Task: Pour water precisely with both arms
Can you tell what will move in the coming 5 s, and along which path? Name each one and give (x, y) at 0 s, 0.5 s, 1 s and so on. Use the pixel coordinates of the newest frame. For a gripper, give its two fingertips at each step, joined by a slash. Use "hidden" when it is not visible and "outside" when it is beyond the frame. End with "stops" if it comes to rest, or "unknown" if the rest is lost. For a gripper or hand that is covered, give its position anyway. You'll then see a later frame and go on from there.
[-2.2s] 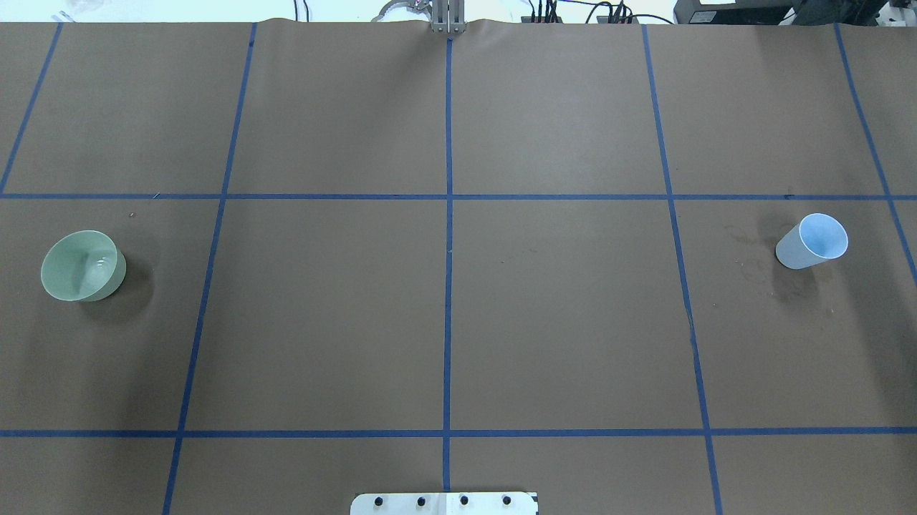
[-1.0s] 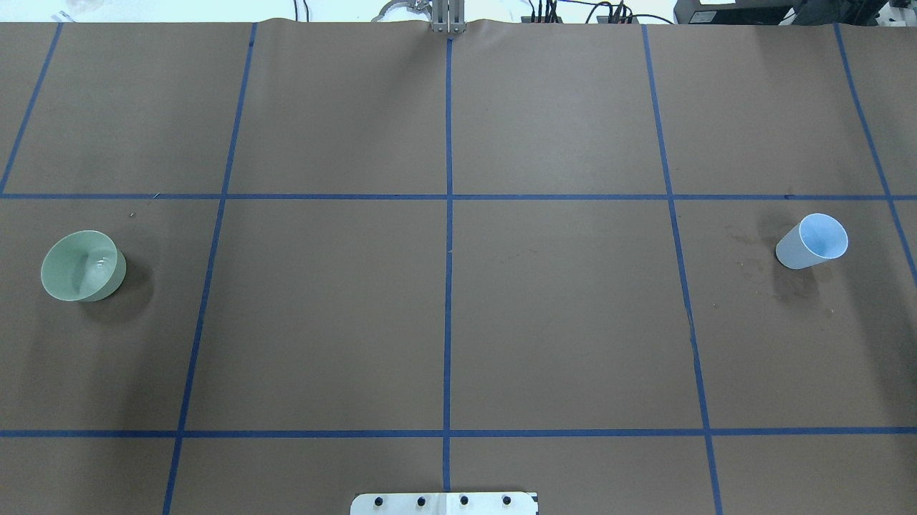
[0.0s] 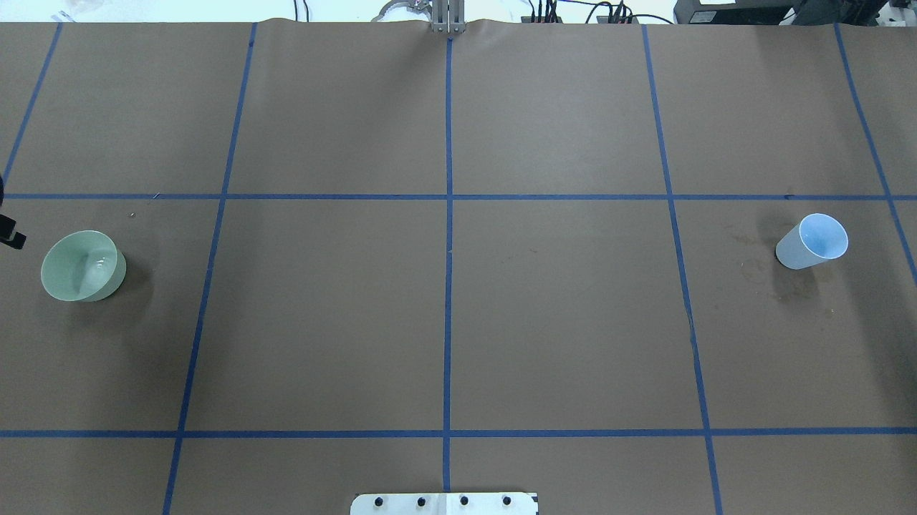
pale green bowl: (83, 266) (83, 266) (83, 266) (86, 266) (145, 243) (273, 232) (408, 235) (440, 232) (449, 234) stops
robot's left gripper: outside/(21, 244) (30, 256)/(81, 258) (34, 267)/(76, 268) (71, 275)/(77, 275) (117, 243)/(119, 243) (262, 252)/(263, 251) (380, 244)/(381, 244) (408, 241)/(409, 241) (419, 244)/(420, 243) (419, 244)/(420, 244) (412, 242)/(427, 240)

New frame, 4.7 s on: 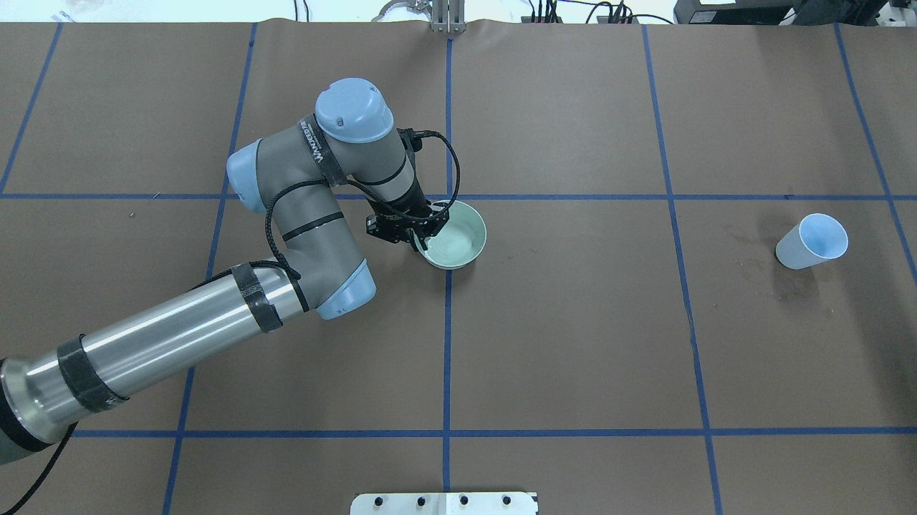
light blue cup: (812, 242) (812, 242) (812, 242) (812, 242) (812, 242) (812, 242) (812, 242) (812, 242) (812, 242) (811, 242) (793, 217)
robot's left gripper: (418, 244)/(421, 244) (404, 235)/(434, 231) (333, 219)/(384, 207) (208, 231)/(260, 224) (136, 227)/(190, 225) (116, 224)/(171, 222) (113, 226)/(168, 224) (102, 232)/(157, 229) stops
robot's right gripper: outside outside outside (881, 230)/outside (845, 251)/(880, 224) (826, 264)/(860, 233) (818, 271)/(850, 241) (799, 263)/(831, 233) (789, 257)/(820, 229) (790, 253)/(814, 231) (777, 234)/(801, 213)

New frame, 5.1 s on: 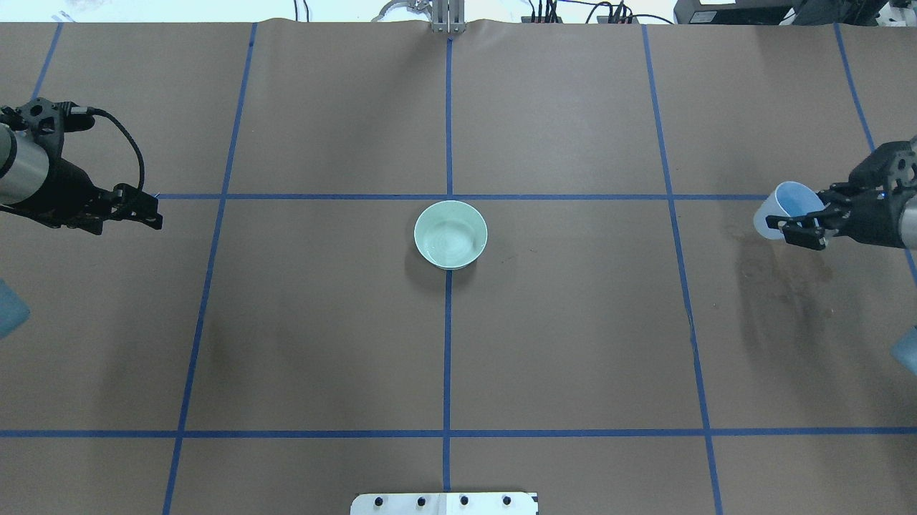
light blue cup: (788, 210) (717, 177) (603, 183) hidden hidden (513, 213) (514, 222) (507, 218) stops
robot's left gripper: (102, 227)/(158, 223) (90, 228)/(146, 227) (86, 230)/(141, 229) (84, 232)/(140, 231) (86, 233)/(142, 232) (87, 233)/(143, 232) (87, 234)/(142, 233) stops
robot's right gripper: (767, 221)/(791, 200) (684, 181)/(712, 160) (576, 200)/(607, 176) (511, 233)/(541, 206) (483, 236)/(508, 204) (491, 228)/(504, 191) (500, 240)/(505, 201) (497, 236)/(498, 196) stops

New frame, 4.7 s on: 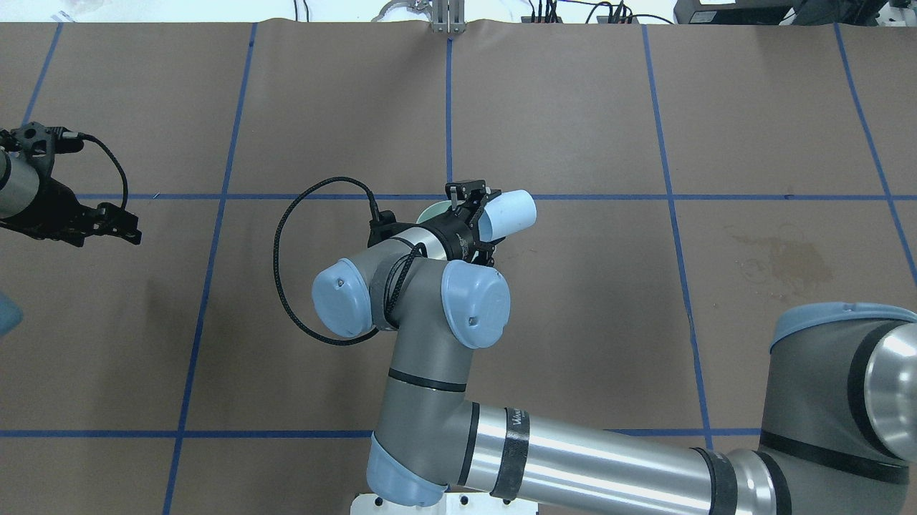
light blue cup: (506, 216) (506, 213) (512, 219) (519, 229) hidden (718, 225) (779, 242) (820, 256) (826, 261) stops
robot's left gripper: (83, 240)/(137, 238) (87, 239)/(138, 238) (87, 236)/(138, 234) (84, 227)/(135, 224) (79, 223)/(130, 220) stops
robot's right gripper: (500, 234)/(495, 195) (501, 229)/(496, 190) (494, 230)/(494, 191) (516, 244)/(538, 211) (599, 225)/(634, 203) (725, 237)/(762, 221) (782, 243)/(820, 234) (797, 258)/(832, 254) (803, 262)/(839, 258) (804, 262)/(847, 258) (804, 261)/(854, 257)

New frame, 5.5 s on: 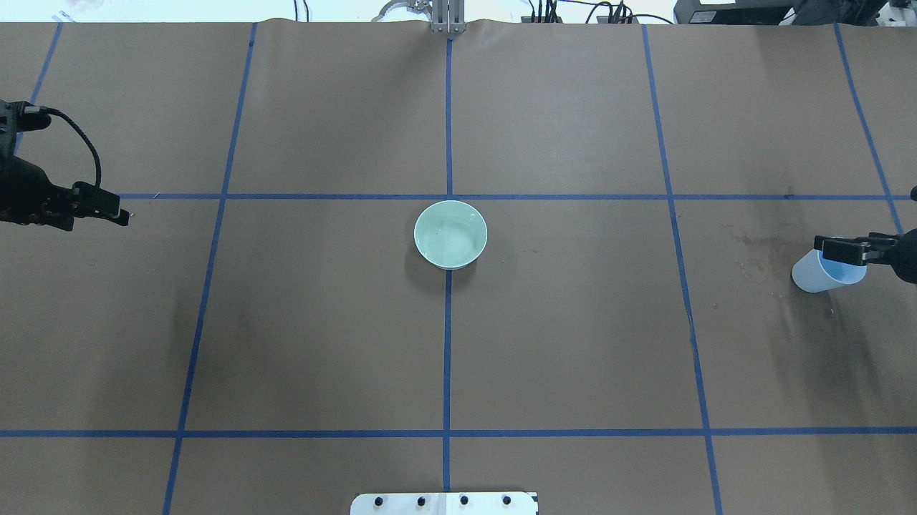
pale green bowl: (450, 235) (450, 235) (450, 235) (450, 235) (450, 235) (450, 235) (450, 235) (450, 235) (422, 234) (315, 233) (207, 231)
robot's left gripper: (72, 223)/(124, 219) (10, 191)/(66, 188) outside (13, 156)/(73, 153) (217, 199)/(274, 190) (339, 224)/(393, 216) (374, 241)/(424, 234) (380, 246)/(425, 239) (396, 244)/(419, 240) (388, 216)/(390, 216) (219, 213)/(220, 213)
robot's right gripper: (817, 242)/(868, 239) (864, 218)/(915, 213) outside outside outside outside stops

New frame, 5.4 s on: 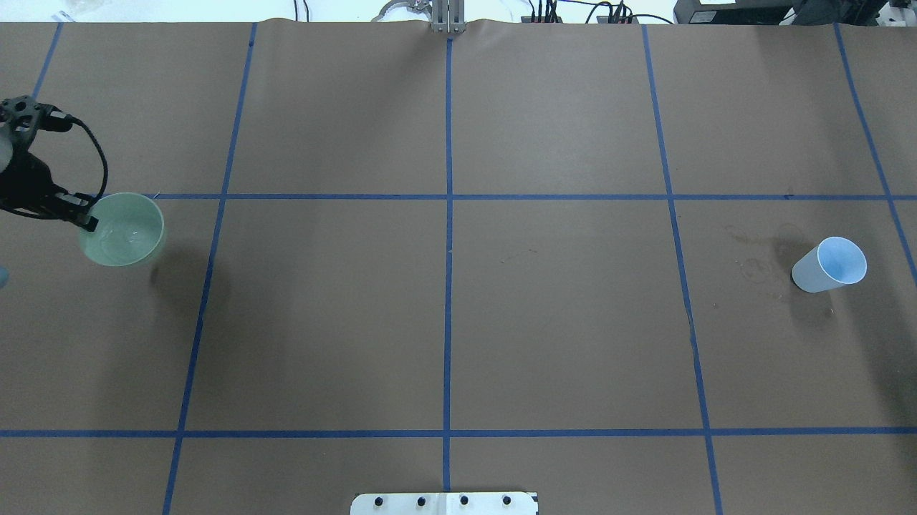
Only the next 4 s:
pale green bowl: (122, 230) (86, 250) (64, 264) stops
robot's left gripper: (96, 224)/(98, 225) (38, 250)/(39, 250) (34, 258)/(35, 258) (34, 257)/(39, 258) (11, 242)/(57, 250) outside outside outside outside

